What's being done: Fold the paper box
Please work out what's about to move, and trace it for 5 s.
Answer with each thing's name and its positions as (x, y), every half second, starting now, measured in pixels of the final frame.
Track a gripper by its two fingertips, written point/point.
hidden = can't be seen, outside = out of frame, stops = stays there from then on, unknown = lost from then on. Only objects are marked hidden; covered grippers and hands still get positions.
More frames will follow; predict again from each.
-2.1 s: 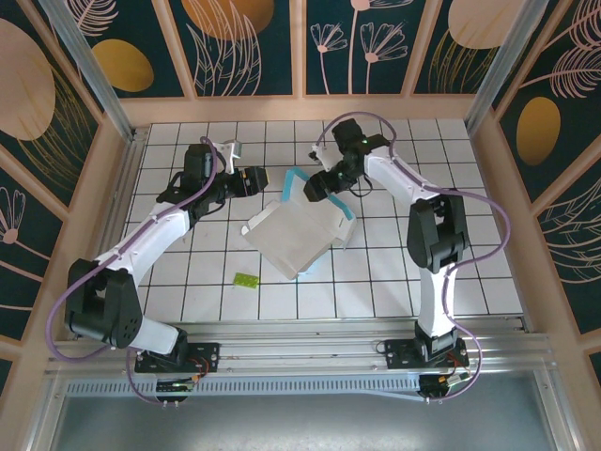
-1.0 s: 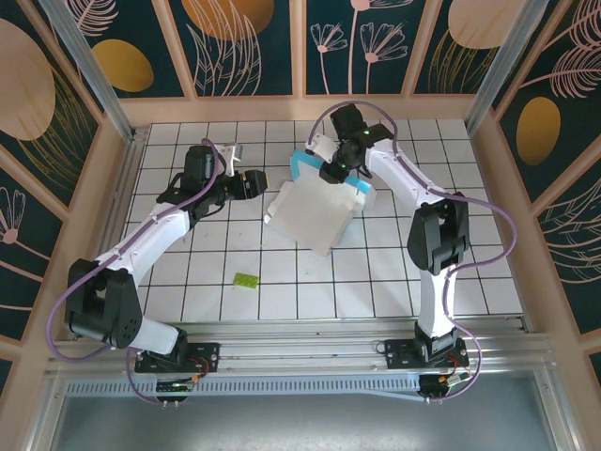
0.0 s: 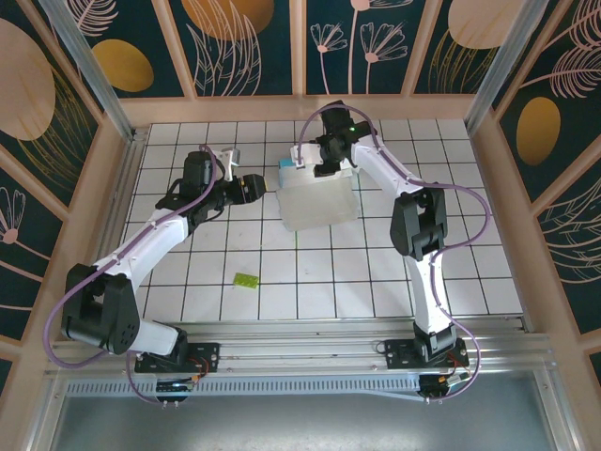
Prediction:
robot's left gripper: (247, 185)/(264, 183) (247, 178)/(263, 172) (258, 161)/(271, 151) (266, 154)/(279, 145) (271, 156)/(281, 150) (274, 157)/(283, 151) (265, 157)/(278, 149) (268, 152)/(280, 143) (273, 155)/(281, 146) (276, 158)/(282, 153) (285, 166)/(291, 162)
robot's right gripper: (315, 171)/(312, 155) (303, 152)/(309, 133) (364, 109)/(372, 113) (345, 128)/(355, 134) (340, 135)/(349, 141) (337, 141)/(345, 146) (335, 141)/(341, 144) (335, 143)/(341, 146) (333, 157)/(341, 161) (342, 141)/(354, 146) (350, 141)/(363, 148)

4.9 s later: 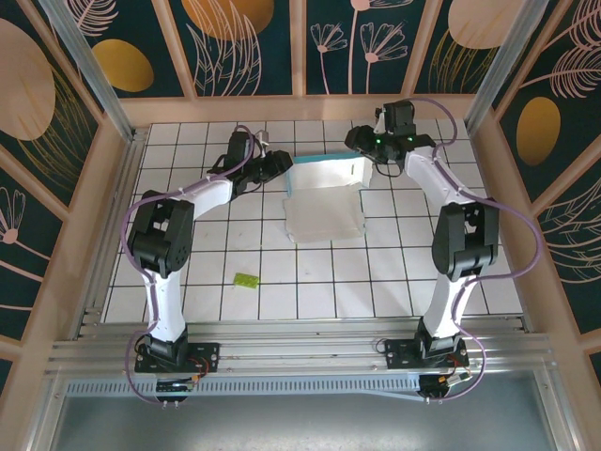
blue and white paper box: (327, 196) (327, 197) (327, 197) (328, 198) (329, 200) (331, 201) stops
robot's left gripper: (284, 165)/(291, 161) (285, 166)/(291, 162) (284, 166)/(291, 162) (285, 166)/(291, 162) (286, 167)/(293, 163) (288, 170)/(295, 166) (293, 176)/(299, 173) stops
robot's right gripper: (348, 141)/(361, 148) (350, 152)/(362, 157) (344, 158)/(356, 164) (344, 157)/(355, 162) (344, 156)/(356, 162) (363, 165)/(376, 173) (364, 179)/(374, 188) (363, 186)/(375, 193) (363, 183)/(371, 187) (357, 185)/(363, 189) (354, 188)/(360, 189)

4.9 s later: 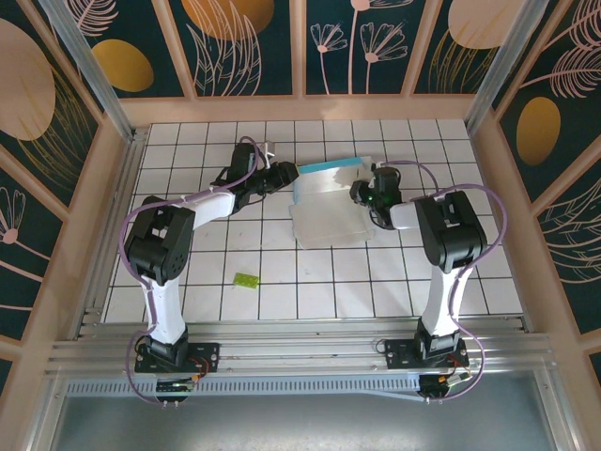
blue and white paper box: (333, 202) (333, 204) (335, 206) (335, 206) (336, 206) (337, 205) (332, 203) (326, 198) (323, 195) (320, 196) (317, 198)
robot's left gripper: (293, 176)/(299, 173) (292, 176)/(298, 172) (294, 177)/(300, 173) (295, 178)/(301, 174) (296, 178)/(302, 174) (298, 176)/(304, 172) (290, 173)/(301, 168) (288, 173)/(295, 170) (337, 221)/(337, 221) (342, 229)/(342, 229) (344, 227)/(344, 227)
robot's right gripper: (354, 187)/(360, 189) (346, 192)/(351, 191) (341, 193)/(354, 190) (368, 181)/(394, 177) (373, 181)/(382, 180) (370, 185)/(372, 185) (374, 187)/(377, 187) (368, 188)/(370, 188) (365, 186)/(367, 186) (361, 187)/(364, 188) (354, 189)/(356, 190)

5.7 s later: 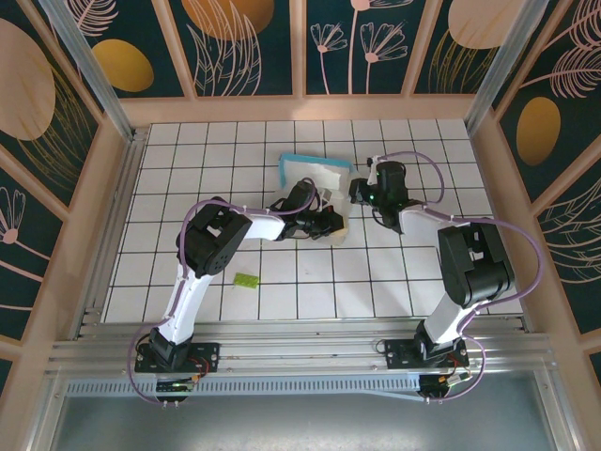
robot's left gripper: (344, 226)/(344, 226) (344, 226)/(344, 226) (336, 206)/(341, 205) (280, 154)/(290, 150) (270, 165)/(283, 159) (276, 168)/(284, 164) (279, 169)/(287, 165) stops
robot's right gripper: (352, 185)/(354, 185) (347, 191)/(349, 192) (349, 192)/(351, 192) (348, 192)/(349, 193) (347, 193)/(349, 193) (345, 192)/(347, 193) (336, 195)/(342, 197) (345, 189)/(363, 191) (374, 191)/(389, 182) (361, 198)/(369, 187) (353, 196)/(359, 185)

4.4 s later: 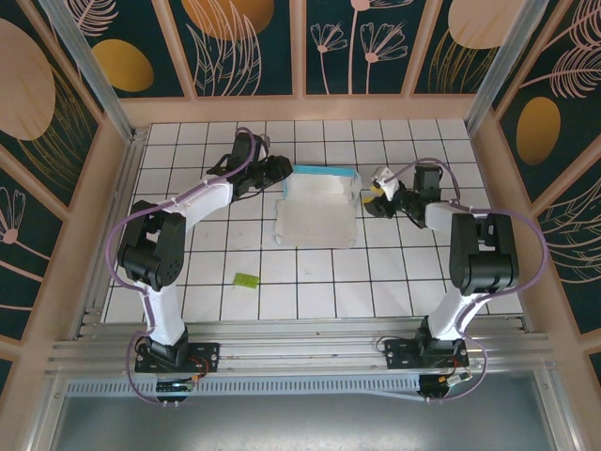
blue and white paper box: (317, 206) (319, 206) (320, 204) (323, 199) (324, 194) (325, 193) (325, 195) (325, 201) (323, 209) stops
robot's left gripper: (282, 172)/(290, 168) (282, 172)/(290, 168) (282, 172)/(290, 168) (283, 173)/(290, 169) (283, 174)/(290, 170) (284, 174)/(291, 170) (285, 171)/(295, 166) (275, 141)/(289, 139) (302, 173)/(314, 172) (306, 180)/(313, 179) (307, 180)/(313, 179)
robot's right gripper: (363, 201)/(371, 189) (354, 198)/(360, 186) (352, 194)/(358, 184) (347, 183)/(353, 174) (345, 176)/(352, 167) (342, 173)/(351, 161) (346, 163)/(351, 159) (342, 168)/(344, 166) (335, 173)/(337, 171) (333, 176)/(336, 173) (329, 178)/(339, 170)

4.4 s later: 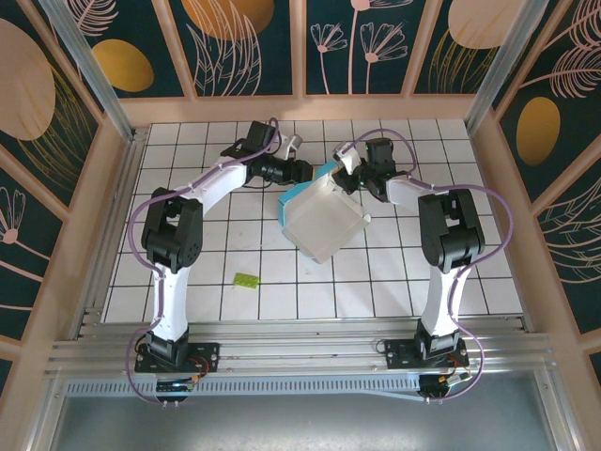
blue and white paper box: (321, 210) (322, 210) (322, 210) (322, 210) (322, 210) (322, 210) (328, 210) (333, 208) (333, 208) (335, 208) (344, 210)
robot's left gripper: (305, 178)/(314, 177) (307, 180)/(313, 179) (307, 180)/(312, 179) (307, 180)/(312, 179) (307, 180)/(313, 179) (307, 179)/(313, 178) (307, 179)/(313, 178) (307, 178)/(313, 177) (307, 178)/(313, 177) (306, 178)/(313, 177) (283, 138)/(303, 138)
robot's right gripper: (333, 175)/(335, 173) (329, 179)/(338, 172) (358, 166)/(368, 157) (350, 178)/(355, 167) (340, 180)/(343, 167) (332, 180)/(335, 167) (328, 175)/(330, 168) (323, 170)/(325, 167) (325, 177)/(329, 171) (325, 175)/(326, 174) (343, 165)/(343, 165)

